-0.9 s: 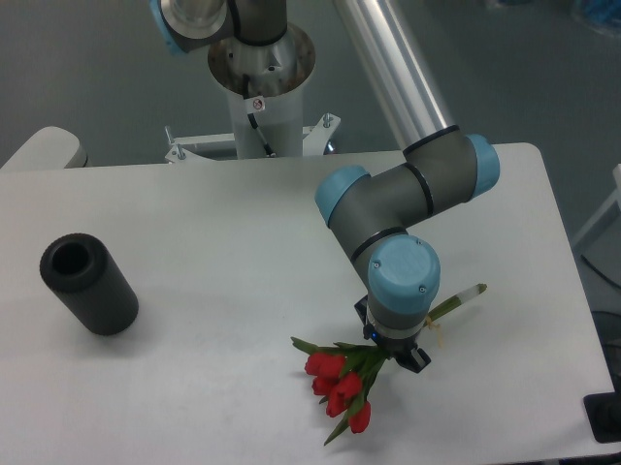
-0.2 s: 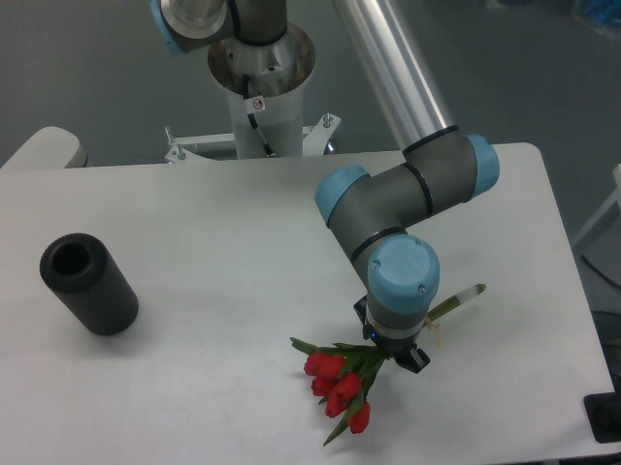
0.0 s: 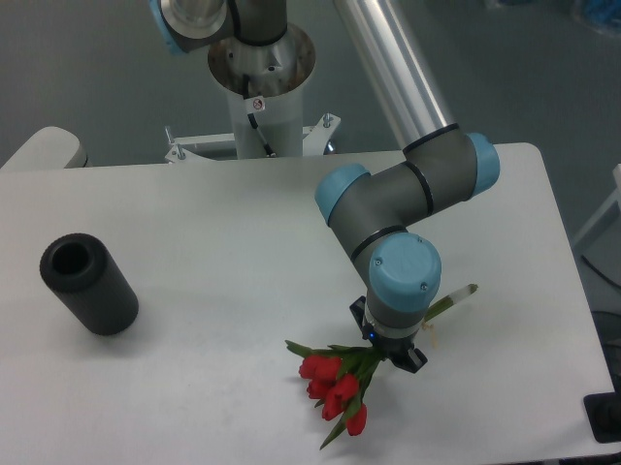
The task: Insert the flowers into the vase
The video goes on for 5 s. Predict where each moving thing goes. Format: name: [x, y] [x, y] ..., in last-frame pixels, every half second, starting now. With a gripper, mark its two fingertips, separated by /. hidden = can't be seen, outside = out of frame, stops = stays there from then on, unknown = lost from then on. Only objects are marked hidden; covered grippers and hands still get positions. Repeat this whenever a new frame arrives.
red tulip bouquet: [366, 369] [333, 375] [262, 393] [182, 361] [102, 328] [21, 295] [3, 229] [4, 198] [4, 195] [8, 199] [16, 208]
gripper: [383, 350]/[383, 350] [353, 353]/[353, 353] [288, 369]/[288, 369] [192, 367]/[192, 367] [110, 340]/[110, 340] [29, 300]/[29, 300] outside outside outside outside [14, 237]/[11, 221]

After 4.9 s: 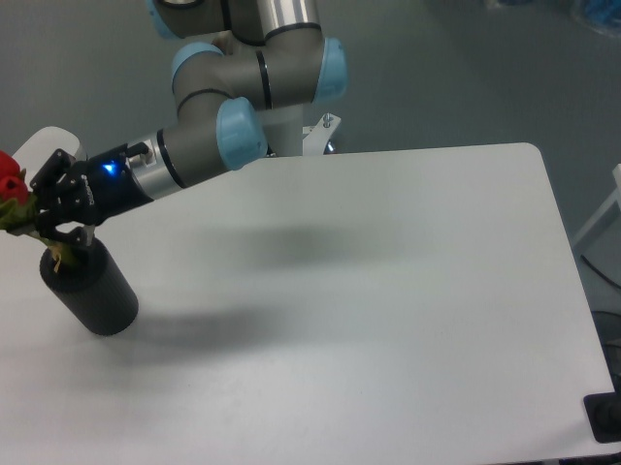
red tulip bouquet: [15, 205] [20, 215] [25, 226] [30, 239] stops
gripper: [10, 232]/[7, 218] [20, 244]/[17, 226] [28, 250]/[25, 227] [41, 266]/[31, 208] [72, 265]/[55, 206] [105, 254]/[81, 196] [181, 286]/[146, 232] [345, 345]/[299, 305] [409, 378]/[363, 340] [430, 373]/[393, 330] [430, 381]/[394, 336]

